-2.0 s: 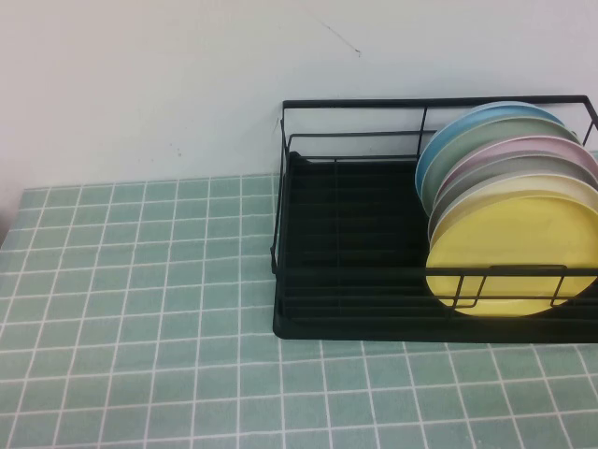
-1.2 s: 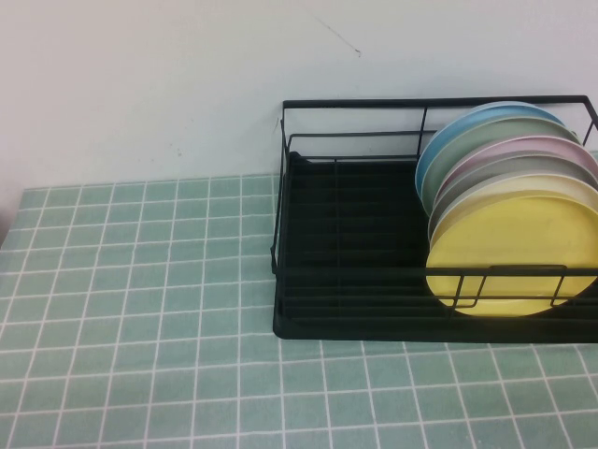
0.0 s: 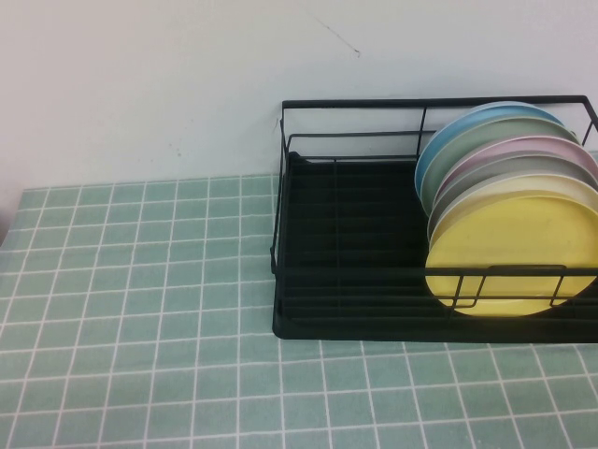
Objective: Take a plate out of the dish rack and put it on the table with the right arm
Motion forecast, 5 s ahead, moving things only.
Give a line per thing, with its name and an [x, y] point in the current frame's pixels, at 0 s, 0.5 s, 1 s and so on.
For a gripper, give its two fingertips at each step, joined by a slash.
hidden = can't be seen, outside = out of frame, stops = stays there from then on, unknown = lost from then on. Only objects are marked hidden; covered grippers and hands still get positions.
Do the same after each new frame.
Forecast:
yellow plate: [517, 254] [517, 254] [517, 254] [517, 254] [517, 254] [517, 254] [517, 254] [516, 253] [516, 251] [536, 281] [561, 318]
robot's right gripper: outside outside outside outside [566, 227]/[578, 205] [558, 237]/[568, 215] [570, 208]/[582, 185] [559, 212]/[571, 190] [563, 202]/[567, 195] outside outside

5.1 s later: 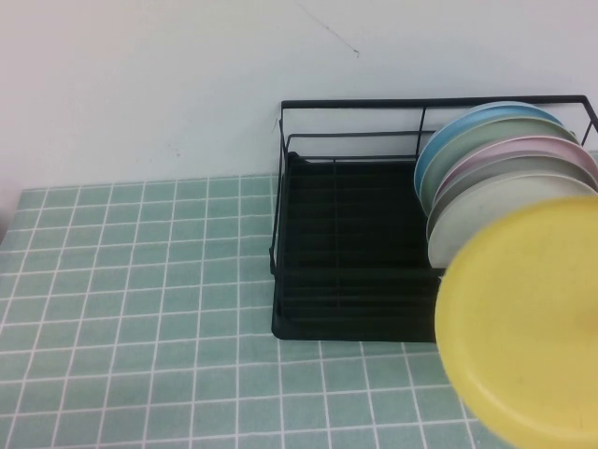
yellow plate: [566, 326] [527, 397] [512, 400] [505, 404] [499, 408] stops
robot's right gripper: outside outside [589, 400]/[594, 400] [578, 394]/[596, 394] outside outside outside outside outside stops

